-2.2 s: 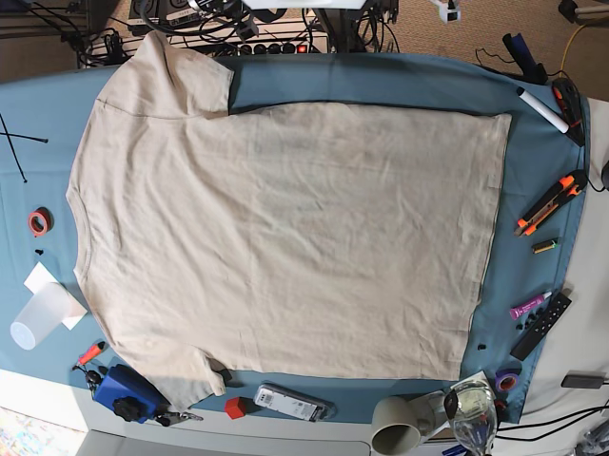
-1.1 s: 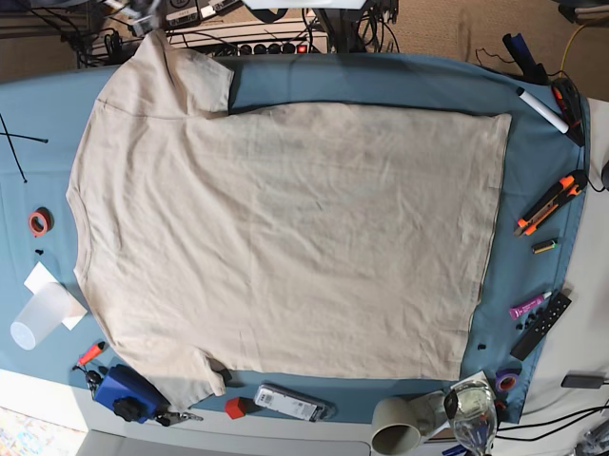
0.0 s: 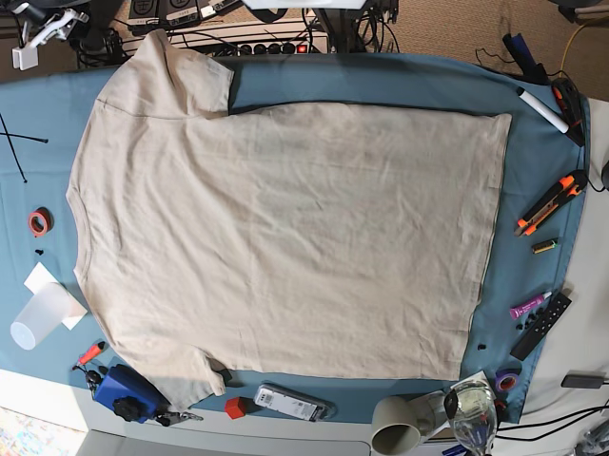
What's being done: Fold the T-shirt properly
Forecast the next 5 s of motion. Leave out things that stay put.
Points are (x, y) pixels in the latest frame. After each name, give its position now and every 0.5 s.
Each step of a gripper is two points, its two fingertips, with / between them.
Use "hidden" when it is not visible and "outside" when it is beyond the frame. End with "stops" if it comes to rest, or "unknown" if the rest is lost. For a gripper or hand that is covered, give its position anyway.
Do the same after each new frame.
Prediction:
beige T-shirt: (274, 232) (274, 232) (274, 232) (274, 232) (274, 232) (274, 232) (274, 232) (273, 232) (270, 231) (270, 222) (277, 204)
robot's left gripper: outside outside outside (475, 9)/(461, 7) (511, 83)/(485, 79) (516, 126)/(491, 130) (511, 128)/(488, 134) (500, 140)/(484, 146) (471, 137)/(470, 137) (469, 108)/(467, 108) (505, 94)/(504, 94)
robot's right gripper: (106, 35)/(94, 34) (140, 45)/(128, 44) (158, 59)/(146, 58) (155, 55)/(153, 55) (155, 58)/(153, 57) (156, 57)/(153, 57) (156, 56)/(154, 56) (156, 57)/(154, 56) (151, 57)/(150, 56) (108, 74)/(107, 74) (116, 41)/(115, 41)

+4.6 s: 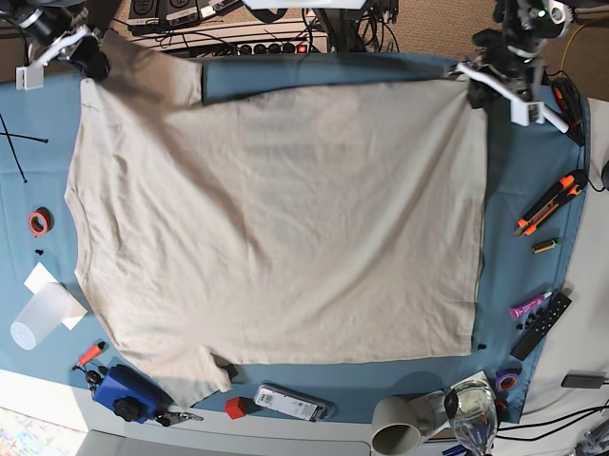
beige T-shirt: (270, 219) (279, 200) (281, 204) (282, 215) (282, 230) (281, 244) (281, 252) (281, 258) (281, 264) stops
robot's left gripper: (480, 107)/(478, 108) (510, 95)/(508, 95) (512, 97)/(510, 98) (527, 118)/(526, 118) (516, 133)/(514, 134) (522, 170)/(520, 171) (513, 215)/(511, 215) (500, 246)/(498, 246) (498, 271)/(496, 271) (492, 275)/(477, 276) (499, 283)/(480, 283)
robot's right gripper: (110, 66)/(109, 66) (115, 41)/(114, 41) (108, 72)/(107, 72) (99, 98)/(98, 98) (103, 129)/(102, 129) (85, 163)/(83, 163) (100, 187)/(99, 186) (115, 221)/(113, 220) (115, 252)/(114, 251) (119, 257)/(107, 254) (92, 261)/(81, 259)

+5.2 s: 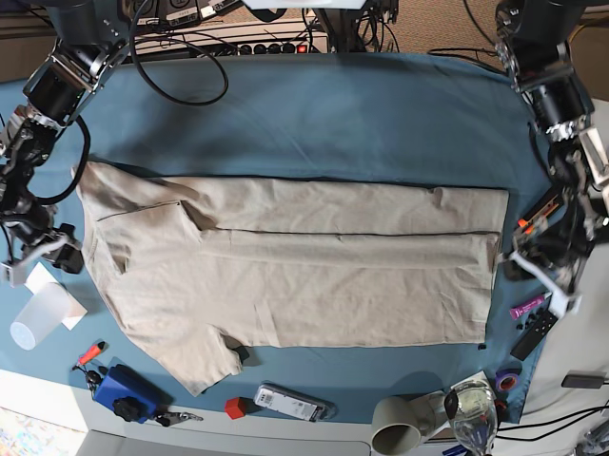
robot's left gripper: (525, 275)/(506, 278) (525, 208)/(509, 213) (526, 209)/(509, 214) (526, 208)/(509, 213) (512, 215)/(496, 218) (512, 218)/(495, 220) (513, 219)/(496, 222) (517, 216)/(497, 217) (493, 218)/(473, 219) (480, 217)/(478, 217) (490, 209)/(489, 209)
robot's right gripper: (85, 261)/(75, 258) (49, 236)/(40, 231) (31, 230)/(23, 225) (39, 226)/(30, 221) (69, 204)/(58, 200) (90, 170)/(77, 166) (112, 178)/(100, 174) (112, 178)/(100, 174) (112, 178)/(100, 174) (106, 177)/(105, 177) (89, 182)/(87, 181)

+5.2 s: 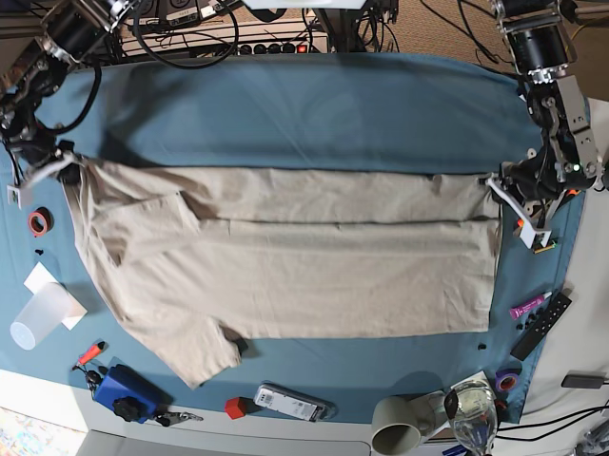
beige T-shirt: (279, 256) (284, 212) (289, 183) (289, 183) (289, 183) (289, 183) (289, 183) (289, 183) (289, 183) (292, 179) (298, 173)
robot's left gripper: (497, 199)/(495, 199) (513, 154)/(511, 154) (530, 127)/(528, 127) (538, 128)/(522, 127) (546, 154)/(528, 151) (548, 162)/(529, 160) (547, 154)/(528, 151) (547, 154)/(528, 151) (547, 155)/(529, 152) (537, 151)/(518, 149) (540, 162)/(521, 161)
robot's right gripper: (81, 172)/(79, 172) (77, 132)/(75, 131) (87, 95)/(85, 95) (100, 97)/(90, 96) (71, 125)/(63, 123) (69, 188)/(60, 187) (102, 257)/(76, 258) (142, 289)/(119, 289) (155, 265)/(136, 267) (147, 243)/(146, 243) (133, 211)/(132, 211)

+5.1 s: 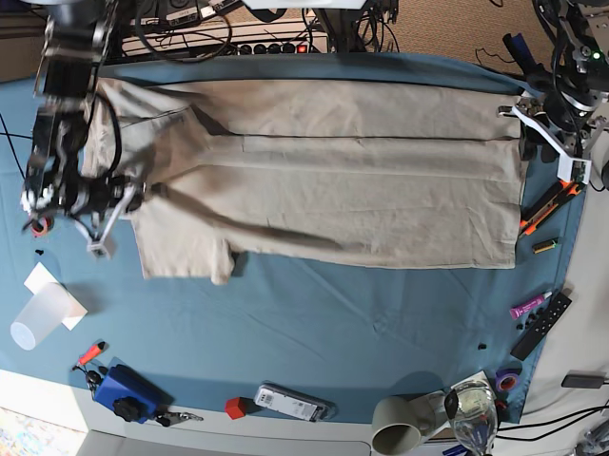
small black screw: (481, 347) (481, 347) (481, 347) (481, 347) (481, 347) (481, 347) (481, 347) (481, 347) (486, 341) (498, 341) (501, 341)
robot's left gripper: (542, 163)/(523, 161) (544, 166)/(525, 164) (544, 166)/(525, 164) (544, 167)/(525, 165) (546, 172)/(527, 171) (555, 228)/(536, 227) (515, 271)/(495, 268) (514, 257)/(493, 257) (491, 253)/(489, 253) (494, 258)/(492, 259) (506, 258)/(504, 258)
robot's right gripper: (137, 194)/(136, 194) (127, 177)/(122, 179) (114, 240)/(96, 244) (117, 227)/(102, 227) (161, 224)/(147, 223) (163, 222)/(148, 222) (163, 222)/(149, 222) (163, 222)/(149, 221) (155, 221)/(155, 221) (146, 252)/(145, 252) (142, 262)/(141, 262)

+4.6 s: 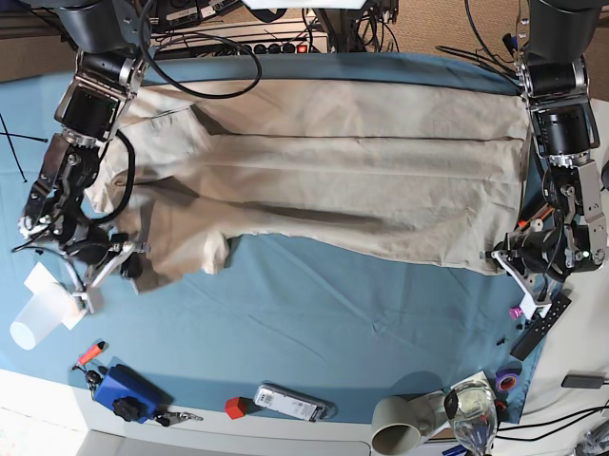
beige T-shirt: (300, 167) (300, 167) (298, 162) (298, 151) (296, 141) (293, 137) (292, 137) (292, 137) (292, 137) (290, 137) (286, 138)
robot's left gripper: (496, 263)/(494, 263) (509, 255)/(508, 255) (521, 241)/(519, 241) (518, 211)/(516, 211) (514, 192)/(512, 191) (520, 170)/(518, 169) (533, 164)/(510, 158) (514, 161)/(491, 156) (527, 144)/(503, 146) (501, 144)/(497, 144) (503, 170)/(499, 169)
robot's right gripper: (141, 260)/(140, 260) (141, 263)/(140, 263) (125, 242)/(124, 242) (118, 205)/(118, 205) (100, 172)/(100, 172) (98, 148)/(97, 148) (101, 135)/(96, 135) (105, 129)/(93, 131) (105, 129)/(92, 131) (105, 130)/(92, 132) (104, 134)/(92, 136)

